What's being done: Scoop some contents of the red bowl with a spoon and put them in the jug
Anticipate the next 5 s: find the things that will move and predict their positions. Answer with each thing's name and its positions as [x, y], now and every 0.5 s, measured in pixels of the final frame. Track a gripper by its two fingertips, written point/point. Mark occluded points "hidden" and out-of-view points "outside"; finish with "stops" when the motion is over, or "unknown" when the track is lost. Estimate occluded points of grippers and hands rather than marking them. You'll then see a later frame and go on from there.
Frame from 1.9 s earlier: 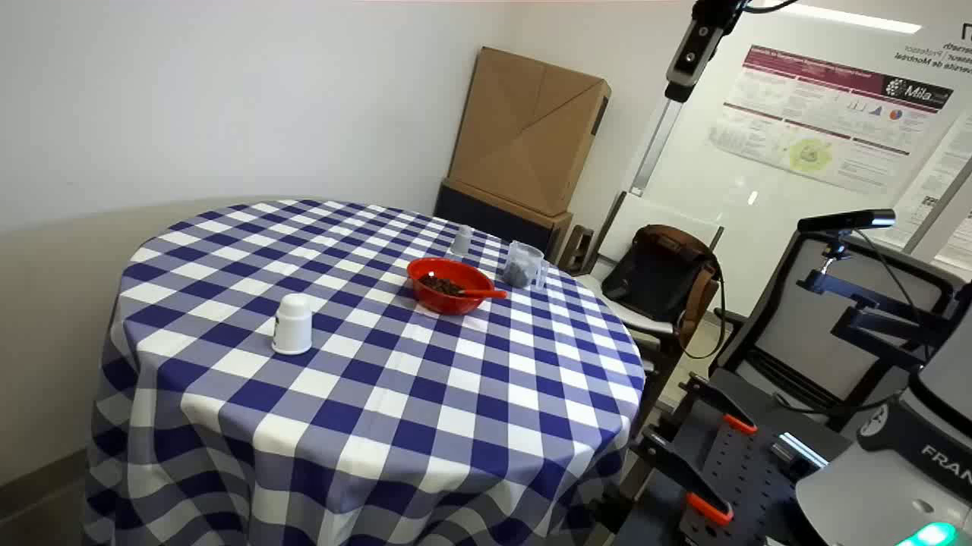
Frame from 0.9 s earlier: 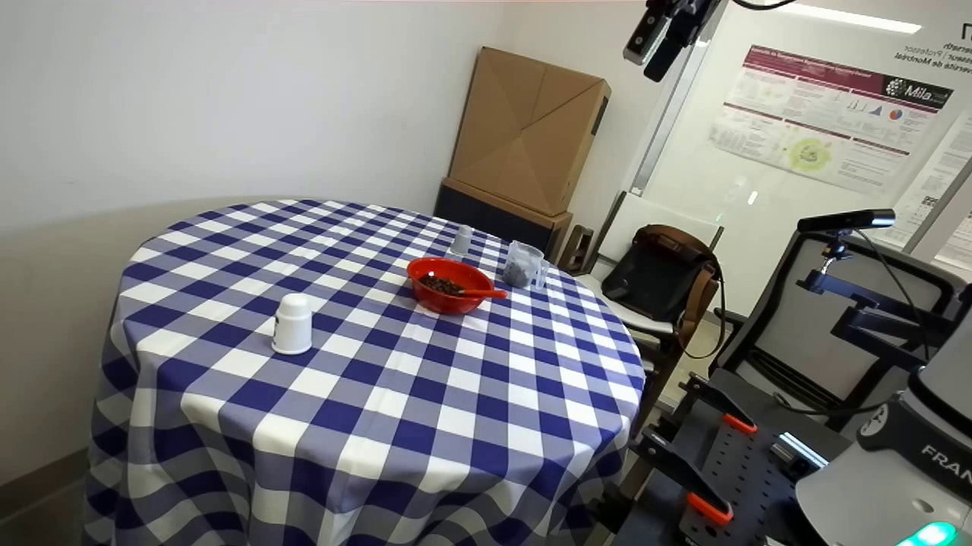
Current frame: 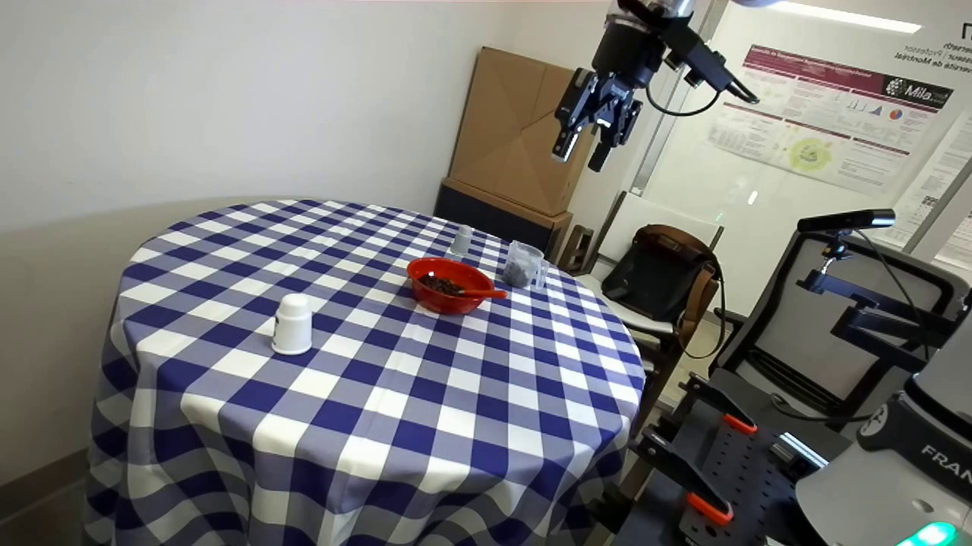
red-handled spoon: [471, 291] [471, 291] [471, 291] [471, 291] [471, 291] [471, 291] [471, 291] [469, 291] [467, 291] [463, 285] [458, 275]
gripper: [591, 169]/[557, 161] [568, 196]/[533, 192] [545, 220]/[511, 221] [527, 244]/[493, 248] [514, 259]/[481, 265] [503, 272]/[470, 281] [505, 281]/[473, 292] [507, 290]/[476, 302] [497, 300]/[483, 306] stops

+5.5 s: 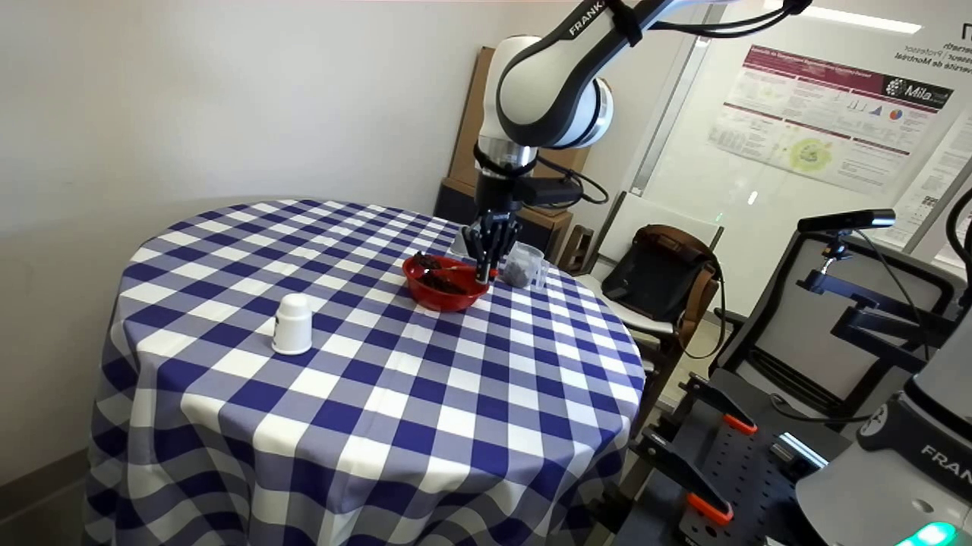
red-handled spoon: [454, 267] [457, 262] [461, 256] [464, 254] [468, 267] [471, 271] [472, 271] [476, 279] [479, 288] [475, 288] [471, 286]
gripper: [488, 279]/[481, 281] [487, 267]/[480, 270] [492, 259]/[485, 260] [497, 267]/[490, 269] [503, 282]/[496, 284] [506, 282]/[499, 284] [507, 281]/[500, 284] [509, 287]/[503, 290] [510, 297]/[504, 300] [503, 294]/[497, 297] [492, 280]/[486, 283]

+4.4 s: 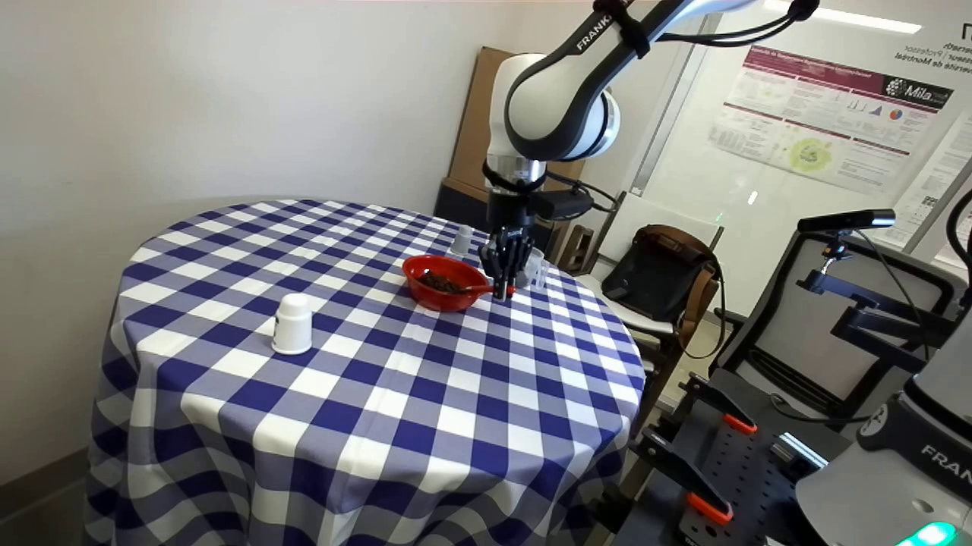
red-handled spoon: [475, 288] [472, 287] [468, 285] [464, 283] [459, 273] [453, 267] [448, 259] [453, 245] [472, 236] [489, 230] [501, 224]
gripper: [505, 296]/[499, 299] [494, 283]/[488, 286] [495, 287]/[489, 290] [496, 290]/[489, 293] [490, 279]/[484, 282] [488, 278]/[481, 280] [481, 265]/[474, 267] [486, 256]/[480, 259] [507, 248]/[501, 250] [522, 242]/[516, 244] [532, 236]/[526, 237]

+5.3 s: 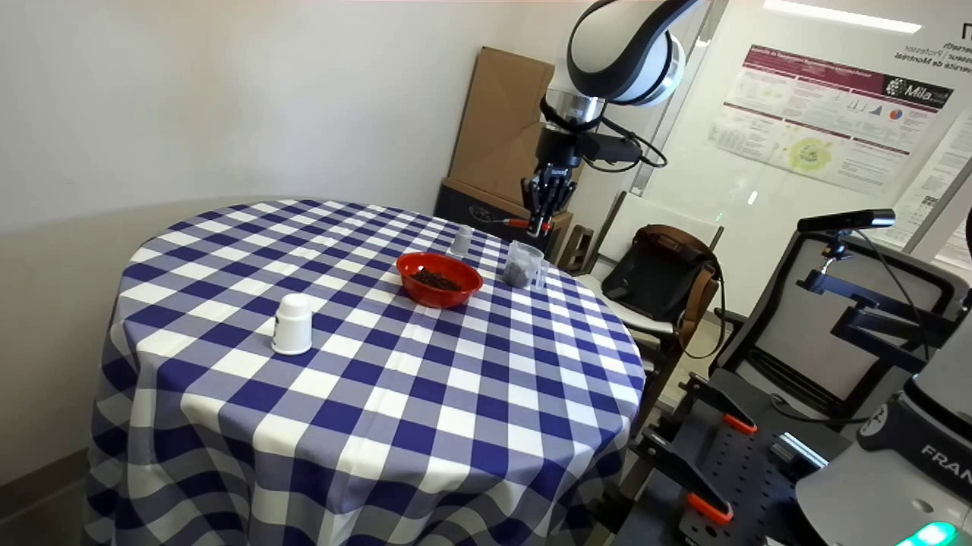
red-handled spoon: [507, 221] [526, 219] [543, 222] [552, 226] [556, 229] stops
gripper: [539, 233]/[532, 234] [554, 231]/[547, 232] [572, 232]/[565, 233] [581, 236]/[574, 237] [584, 241]/[577, 242] [579, 242]/[572, 242] [575, 243]/[569, 244] [579, 249]/[572, 249] stops

